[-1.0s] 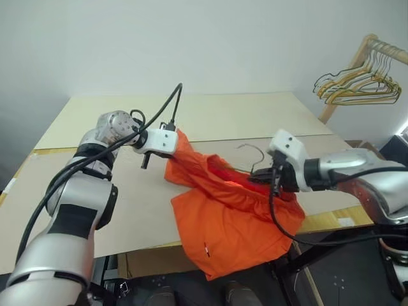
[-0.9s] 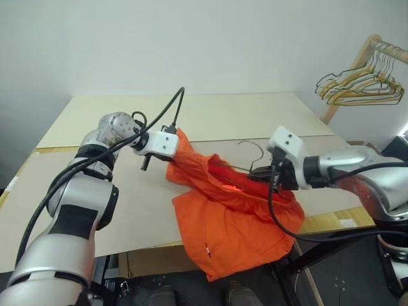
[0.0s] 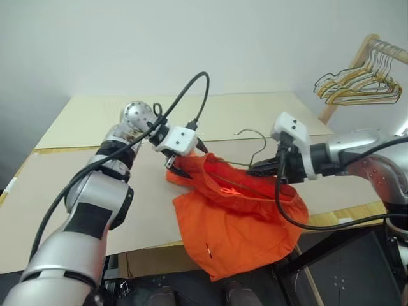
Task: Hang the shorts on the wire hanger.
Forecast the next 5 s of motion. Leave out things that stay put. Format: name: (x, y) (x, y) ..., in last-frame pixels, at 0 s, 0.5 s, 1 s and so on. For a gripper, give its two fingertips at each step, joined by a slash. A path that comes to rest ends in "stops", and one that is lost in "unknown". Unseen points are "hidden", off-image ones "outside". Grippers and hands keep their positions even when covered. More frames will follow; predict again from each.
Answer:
orange shorts: (236, 212) (237, 212) (238, 210) (237, 209) (236, 207) (235, 206) (234, 204) (235, 201) (288, 190) (338, 183) (367, 194)
olive-gold wire hanger: (243, 171) (244, 170) (244, 171) (244, 171) (242, 168) (240, 166) (250, 163) (267, 160) (333, 159) (384, 141) hidden
left gripper: (207, 152)/(192, 178) (210, 160)/(203, 173) (204, 164)/(201, 168) (203, 163)/(201, 167) (201, 161)/(199, 164) (200, 160)/(198, 163) (203, 142)/(199, 159) (201, 113)/(198, 144) (218, 109)/(221, 138) (229, 85)/(240, 107) (236, 80)/(250, 101)
right gripper: (247, 168)/(246, 172) (247, 167)/(245, 171) (248, 166)/(245, 172) (285, 162)/(273, 184) (295, 180)/(284, 198) (279, 193)/(277, 196) (278, 200)/(276, 203) (280, 208)/(279, 212) (333, 205)/(331, 208) (375, 187)/(375, 190) outside

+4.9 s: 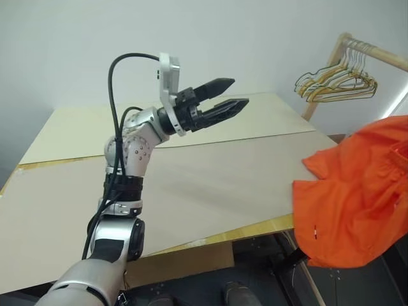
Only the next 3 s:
orange shorts: (363, 191) (381, 204) (381, 207) (380, 212) (381, 217) (384, 221) (382, 245)
left gripper: (235, 80)/(249, 100) (240, 84)/(252, 105) (239, 84)/(251, 107) (239, 86)/(251, 109) (238, 86)/(251, 110) (239, 88)/(250, 113) (194, 124)/(206, 150)

